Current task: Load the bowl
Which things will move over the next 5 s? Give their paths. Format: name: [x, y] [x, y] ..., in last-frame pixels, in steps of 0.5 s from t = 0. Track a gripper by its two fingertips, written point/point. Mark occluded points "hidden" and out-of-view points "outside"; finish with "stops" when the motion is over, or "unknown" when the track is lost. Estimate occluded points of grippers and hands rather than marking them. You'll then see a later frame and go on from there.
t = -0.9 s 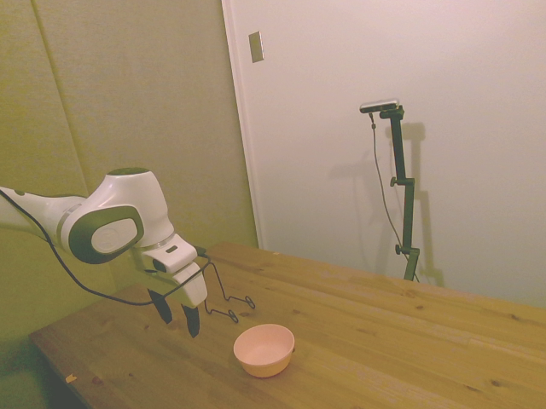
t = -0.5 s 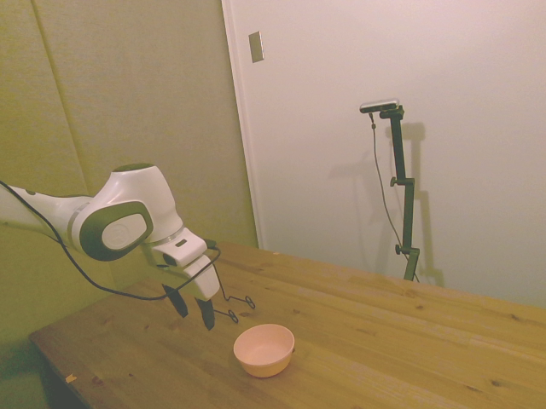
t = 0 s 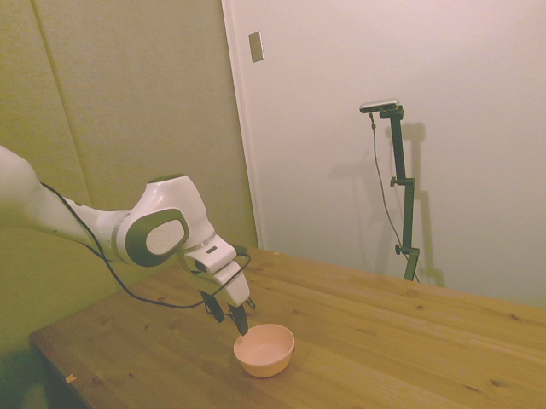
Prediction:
pink bowl: [264, 350] [264, 350] [264, 350] [264, 350] [266, 346] [269, 304] [246, 278] [232, 273] [228, 278] [225, 282] [224, 285]
gripper: [242, 327]/[222, 315] [257, 341]/[237, 329] [255, 344]/[241, 335] [252, 342]/[245, 337] [250, 335]/[250, 335] [257, 297]/[257, 297] [234, 255]/[234, 255] [218, 256]/[218, 256] [215, 259]/[215, 259] [213, 262]/[213, 262] [212, 266]/[212, 266]

